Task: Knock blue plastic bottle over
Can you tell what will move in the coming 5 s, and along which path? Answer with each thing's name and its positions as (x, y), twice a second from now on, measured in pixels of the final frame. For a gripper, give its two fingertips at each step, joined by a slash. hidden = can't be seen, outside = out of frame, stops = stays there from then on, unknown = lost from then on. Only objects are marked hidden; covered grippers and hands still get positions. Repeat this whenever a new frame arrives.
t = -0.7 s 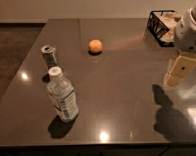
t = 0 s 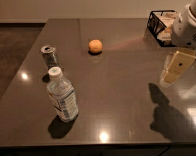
clear plastic bottle with blue label: (63, 96) (63, 96) (63, 96) (63, 96) (63, 96) (63, 97) (62, 97) (67, 90) (72, 83) (79, 78) (91, 79)
robot gripper: (164, 85)/(158, 37) (144, 91)/(135, 41) (125, 96)/(113, 45) (99, 110)/(88, 55) (79, 119)/(72, 65) (68, 114)/(66, 72) (58, 108)/(59, 78) (62, 100)/(64, 72) (67, 92)/(68, 65) (74, 87)/(74, 61) (86, 88)/(85, 64)

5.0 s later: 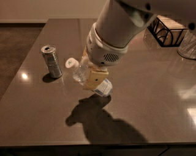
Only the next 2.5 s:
clear plastic bottle with blue label: (91, 79) (94, 77) (98, 75) (98, 79) (99, 83) (100, 85)
robot gripper: (86, 88)/(85, 64) (90, 87)/(89, 64) (95, 87)/(93, 65) (95, 91)/(93, 70) (96, 96)/(93, 74) (96, 99)/(93, 78)

